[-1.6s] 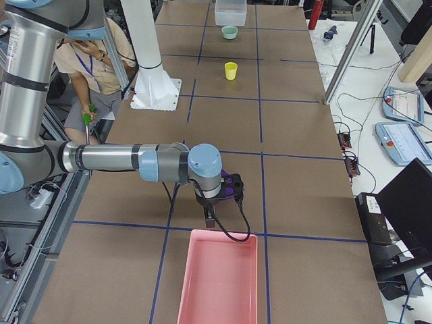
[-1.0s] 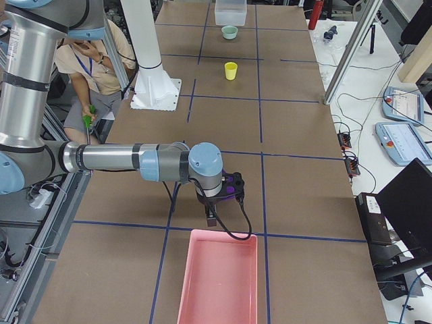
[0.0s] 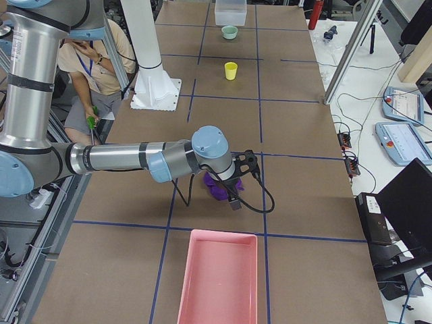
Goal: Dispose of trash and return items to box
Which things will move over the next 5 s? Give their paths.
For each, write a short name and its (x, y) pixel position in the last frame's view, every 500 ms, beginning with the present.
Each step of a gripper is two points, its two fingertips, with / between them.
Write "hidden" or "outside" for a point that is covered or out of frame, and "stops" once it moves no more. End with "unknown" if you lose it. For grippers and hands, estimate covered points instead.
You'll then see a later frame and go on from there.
yellow cup: (231, 71) (231, 71) (231, 71) (232, 69) (233, 65) hidden hidden hidden hidden (223, 6) (223, 8)
robot's left gripper: outside/(254, 2) (254, 22)/(249, 27) (237, 46)/(237, 51) (228, 62)/(230, 67) (229, 66)/(229, 66) (243, 44)/(243, 45) (250, 9)/(250, 9) outside outside (228, 3)/(228, 3) (225, 9)/(223, 10)
robot's right gripper: (232, 183)/(239, 205) (234, 180)/(241, 203) (235, 180)/(242, 202) (235, 180)/(241, 202) (235, 180)/(242, 202) (238, 174)/(246, 195) (241, 161)/(247, 181) (239, 148)/(243, 166) (238, 149)/(242, 167) (239, 155)/(244, 173) (238, 157)/(243, 175)

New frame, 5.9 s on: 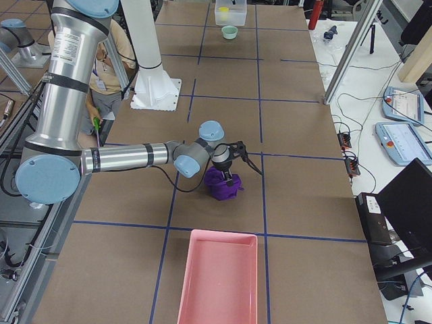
purple cloth: (223, 184) (223, 184) (223, 195) (223, 227) (223, 258) (221, 267) (219, 273) stops
robot's left gripper: (242, 1)/(234, 7) outside/(240, 4) outside/(244, 2) outside/(247, 3) (252, 4)/(247, 10) (252, 6)/(247, 12) (249, 15)/(245, 21) (240, 27)/(236, 32) (233, 31)/(230, 36) (232, 35)/(229, 39) (230, 36)/(230, 36)
robot's right gripper: (227, 173)/(232, 186) (228, 184)/(229, 186) (232, 188)/(232, 188) (239, 203)/(240, 204) (234, 236)/(234, 237) (229, 239)/(234, 250) (236, 193)/(244, 218) (237, 185)/(245, 209) (236, 185)/(244, 209) (235, 187)/(243, 211) (234, 188)/(242, 212)

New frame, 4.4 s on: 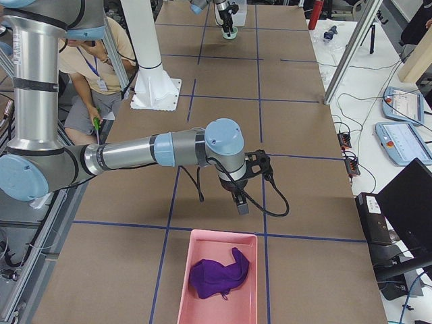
pale green bowl: (229, 32) (231, 32) (232, 31) hidden hidden (239, 1) (236, 5) (235, 10) (234, 14) stops
robot's left gripper: (232, 34)/(229, 39) (230, 37)/(230, 37) (230, 32)/(230, 32) (238, 16)/(238, 16) (242, 2)/(242, 2) (236, 7)/(236, 7) (232, 8)/(232, 8) (233, 7)/(231, 10) (235, 5)/(229, 11) (231, 4)/(225, 8) (230, 1)/(225, 5)
robot's right gripper: (235, 186)/(243, 210) (234, 188)/(242, 212) (233, 188)/(241, 212) (233, 188)/(241, 212) (233, 188)/(241, 212) (233, 188)/(241, 212) (233, 188)/(241, 212) (233, 188)/(241, 211) (233, 188)/(241, 212) (231, 194)/(238, 218) (220, 212)/(227, 236)

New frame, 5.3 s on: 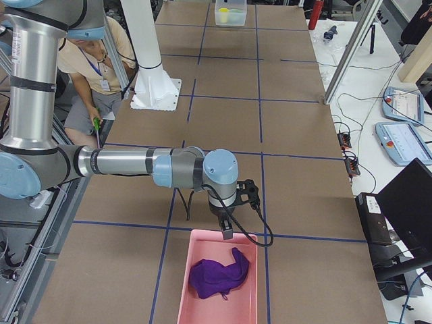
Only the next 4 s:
robot's left gripper: (229, 0)/(225, 5) outside outside stops
robot's right gripper: (220, 211)/(226, 235) (222, 207)/(227, 232) (221, 207)/(226, 232) (220, 208)/(224, 233) (223, 207)/(224, 232) (223, 205)/(224, 229) (222, 204)/(224, 228) (223, 203)/(225, 226) (224, 201)/(227, 224)

